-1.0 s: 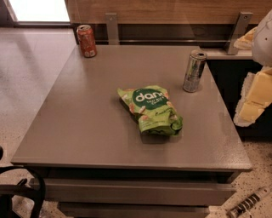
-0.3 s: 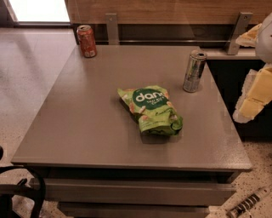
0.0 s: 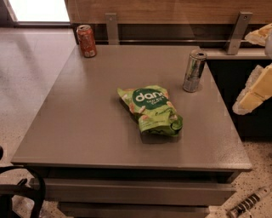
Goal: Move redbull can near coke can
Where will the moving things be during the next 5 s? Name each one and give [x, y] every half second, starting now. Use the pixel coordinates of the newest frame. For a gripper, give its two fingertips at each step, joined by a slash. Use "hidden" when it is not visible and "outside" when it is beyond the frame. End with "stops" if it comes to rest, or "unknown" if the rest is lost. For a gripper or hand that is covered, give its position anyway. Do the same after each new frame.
silver Red Bull can: [195, 71] [195, 71] [195, 71] [195, 71] [195, 71] [195, 71] [195, 71] [195, 71] [196, 69] [194, 67] [193, 60]
white gripper with yellow fingers: [236, 111]/[246, 38] [226, 98]/[249, 35] [214, 85]/[242, 33] [212, 85]/[241, 36] [207, 84]/[237, 47] [198, 84]/[226, 54] [191, 81]/[214, 57] [187, 76]/[205, 60] [189, 71]/[201, 62] [187, 70]/[199, 60] [187, 63]/[199, 52]

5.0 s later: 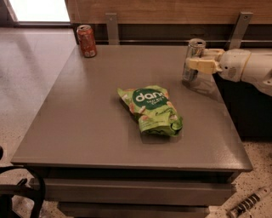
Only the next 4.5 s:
silver Red Bull can: [193, 60] [183, 33] [166, 20] [145, 22] [130, 25] [119, 29] [108, 35] [109, 39] [110, 43] [109, 43]
white gripper with yellow fingers: [187, 63]/[199, 52] [177, 35]/[188, 24] [159, 20]/[172, 9] [138, 23]/[150, 13] [123, 26]/[135, 17] [112, 30]/[123, 22] [102, 36]/[113, 28] [103, 40]/[114, 32] [104, 43]/[114, 35] [103, 43]/[113, 35]

